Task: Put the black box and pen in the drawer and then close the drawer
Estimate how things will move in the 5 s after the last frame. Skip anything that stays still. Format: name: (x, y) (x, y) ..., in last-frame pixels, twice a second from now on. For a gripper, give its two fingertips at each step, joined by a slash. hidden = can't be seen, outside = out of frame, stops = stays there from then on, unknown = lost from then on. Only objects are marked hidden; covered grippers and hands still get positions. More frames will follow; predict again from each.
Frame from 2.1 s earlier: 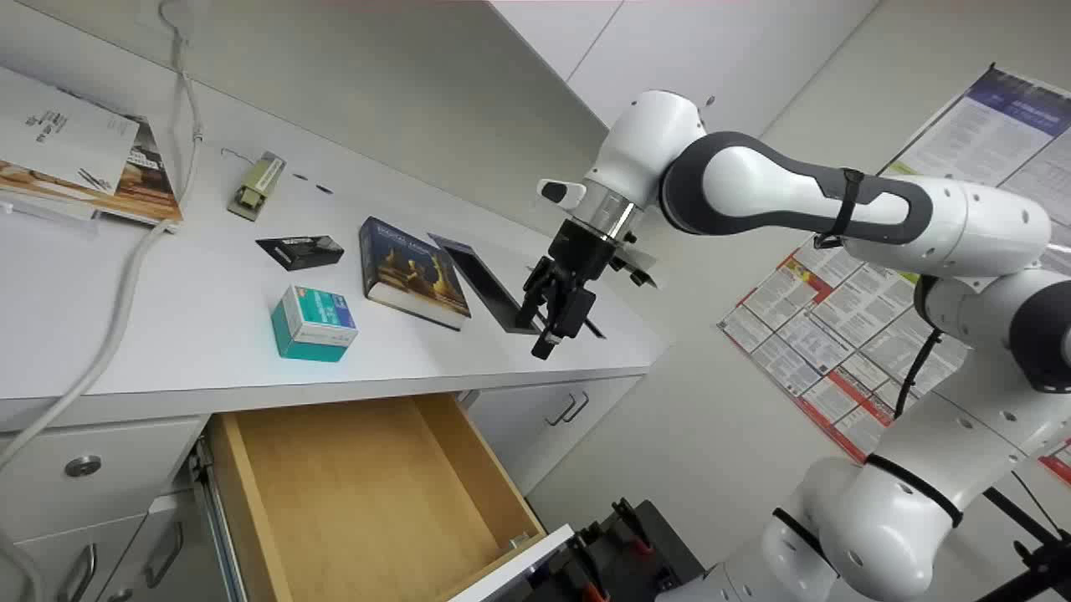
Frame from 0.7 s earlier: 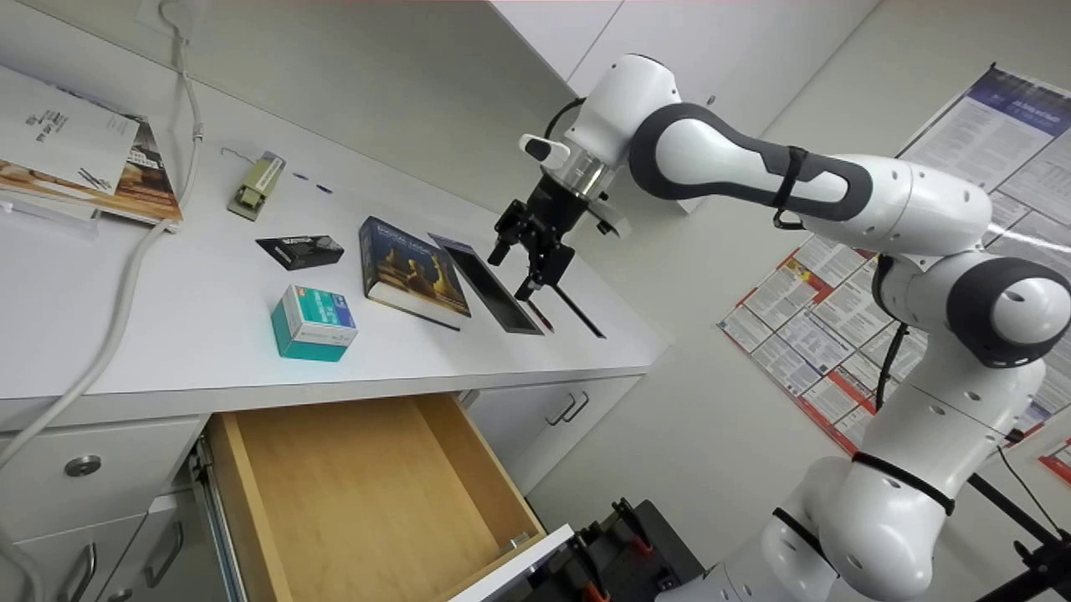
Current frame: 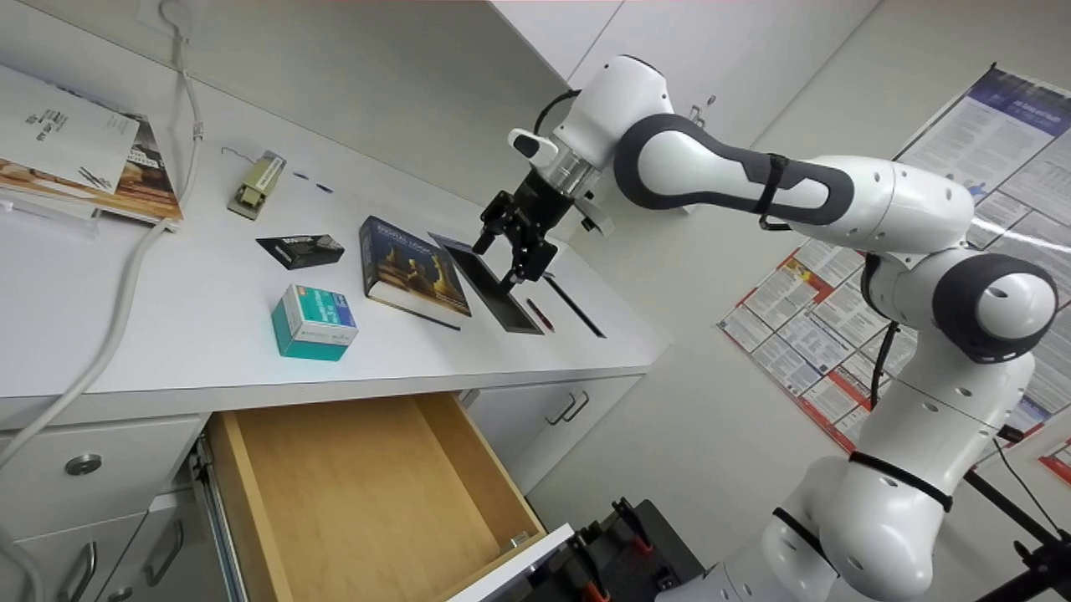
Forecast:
gripper: (476, 254)/(500, 290) (418, 226)/(439, 268) (375, 210)/(401, 254) (335, 218)/(365, 262) (330, 224)/(360, 268) (316, 232)/(346, 276) (312, 219)/(340, 264) (308, 235)/(334, 273) (314, 245)/(328, 264) (319, 259)/(335, 277) (317, 238)/(333, 257)

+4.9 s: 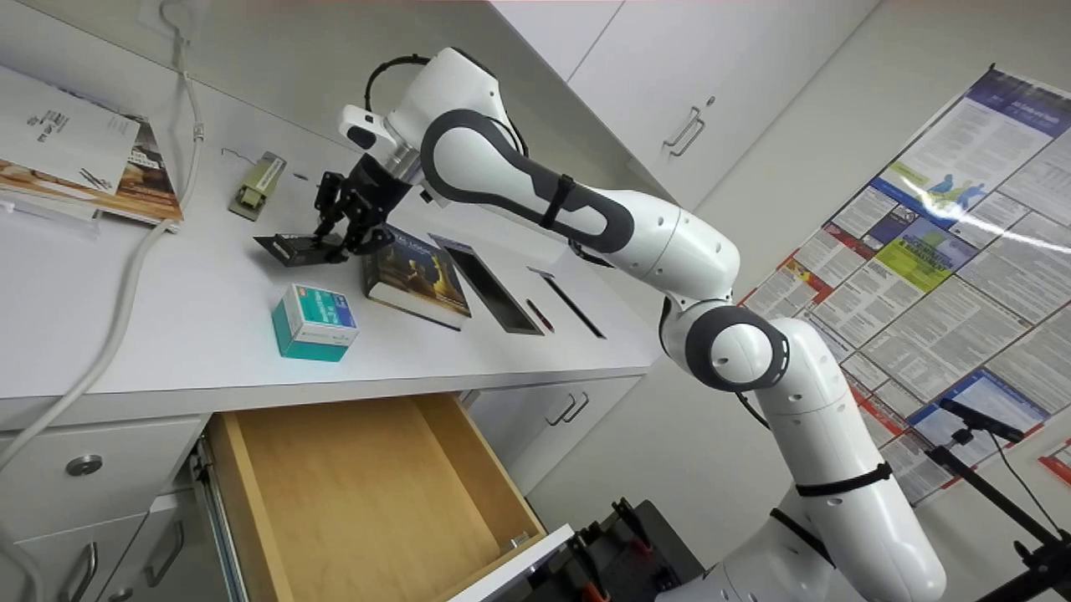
black Bostitch box: (301, 251) (329, 248) (356, 246) (374, 265) (386, 294) (413, 341) (431, 380) (431, 416) (407, 451) (385, 494) (364, 518)
gripper: (316, 241)/(332, 261) (336, 221)/(351, 241) (376, 235)/(393, 255) (393, 250)/(411, 269) (398, 275)/(418, 296) (440, 329)/(461, 353) (463, 386)/(482, 408) (446, 398)/(465, 422) (424, 433)/(439, 460) (401, 476)/(417, 502) (377, 504)/(393, 530)

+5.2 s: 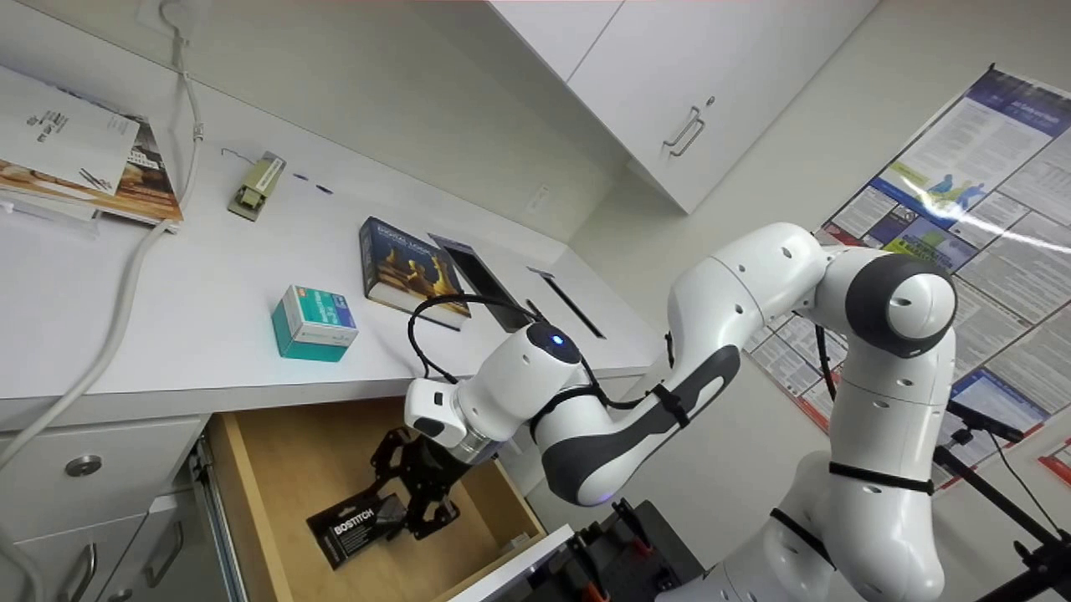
gripper: (369, 496)/(391, 533) (393, 463)/(425, 523) (472, 402)/(488, 459) (527, 383)/(535, 430) (551, 347)/(546, 381) (605, 324)/(591, 339) (618, 322)/(600, 333) (631, 314)/(608, 314) (603, 308)/(581, 305) (584, 307)/(565, 303) (576, 309)/(556, 308)

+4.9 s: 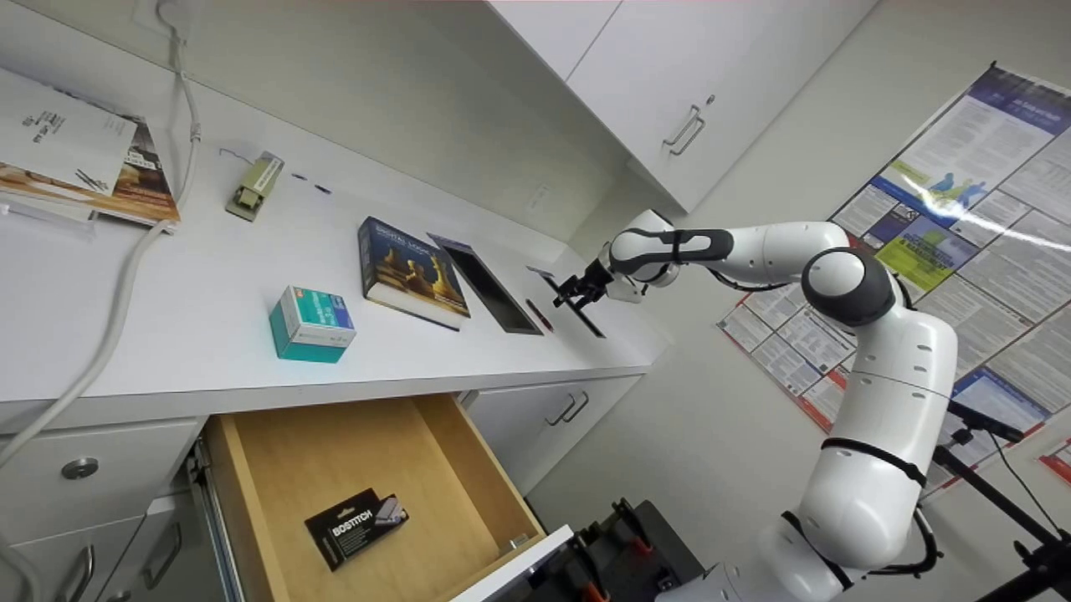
red pen: (539, 314) (539, 314) (539, 314) (541, 314) (542, 314) (553, 300) (556, 280) (542, 272) (523, 270) (505, 278) (496, 320)
gripper: (577, 308)/(557, 306) (574, 310)/(554, 308) (563, 313)/(543, 312) (550, 316)/(539, 315) (544, 315)/(541, 315) (553, 301)/(551, 302) (562, 277)/(561, 279) (552, 274)/(552, 277) (529, 265)/(530, 268) (503, 274)/(505, 279) (523, 315)/(529, 321)

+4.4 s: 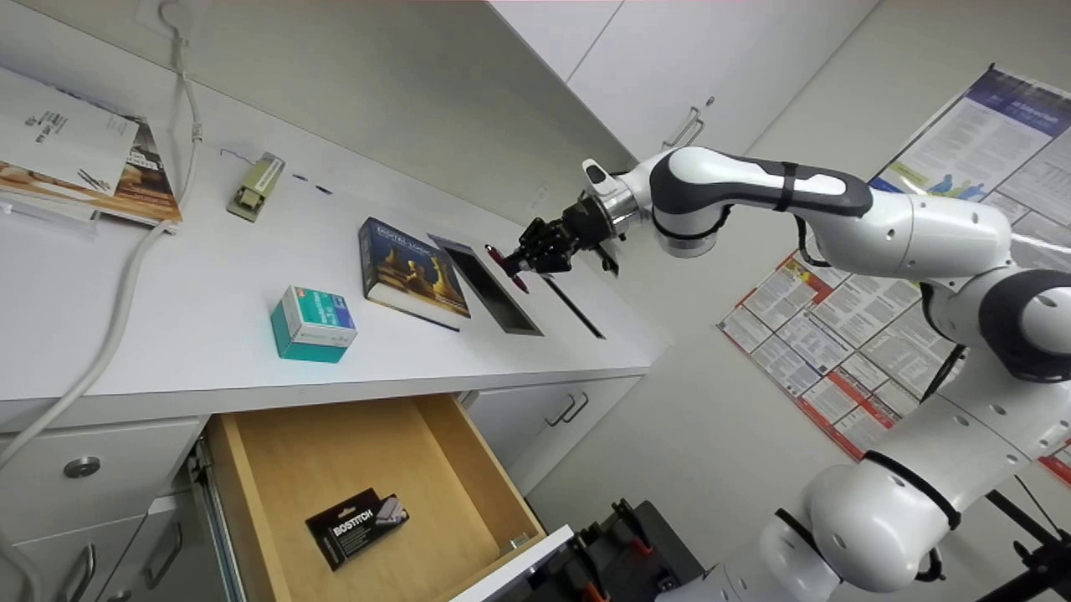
red pen: (507, 269) (498, 311) (489, 354) (478, 395) (453, 429) (427, 464) (406, 474) stops
gripper: (504, 267)/(506, 271) (519, 312)/(525, 318) (518, 325)/(523, 331) (471, 396)/(477, 403) (437, 441)/(441, 448) (422, 469)/(425, 475) (409, 461)/(420, 484) (419, 438)/(452, 486) (514, 516)/(592, 553) (547, 541)/(633, 575) outside

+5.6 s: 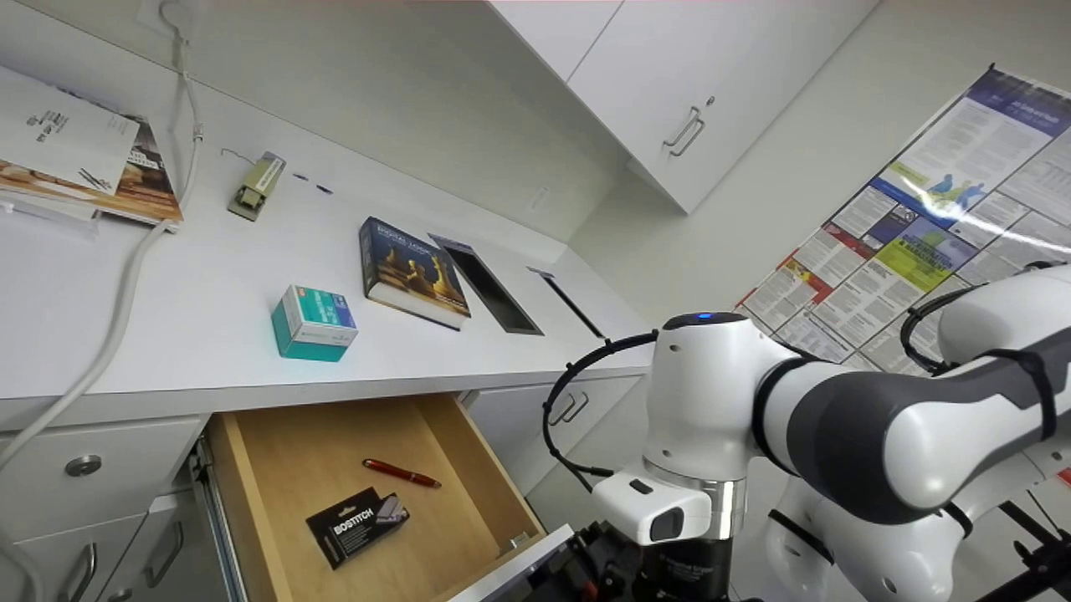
black Bostitch box: (356, 527) (356, 527) (356, 527) (356, 527) (356, 527) (356, 526) (355, 522) (341, 490) (335, 478) (326, 454) (311, 416)
red pen: (402, 473) (402, 473) (402, 473) (402, 473) (402, 473) (402, 473) (400, 470) (386, 445) (382, 435) (380, 430) hidden
wooden drawer with white front: (378, 513) (378, 513) (378, 513) (378, 513) (378, 513) (378, 513) (377, 510) (364, 485) (359, 475) (350, 457) (335, 428)
gripper: outside outside outside outside outside outside outside (470, 561)/(471, 561) (469, 559)/(469, 558) (456, 518)/(456, 518) (428, 468)/(428, 468)

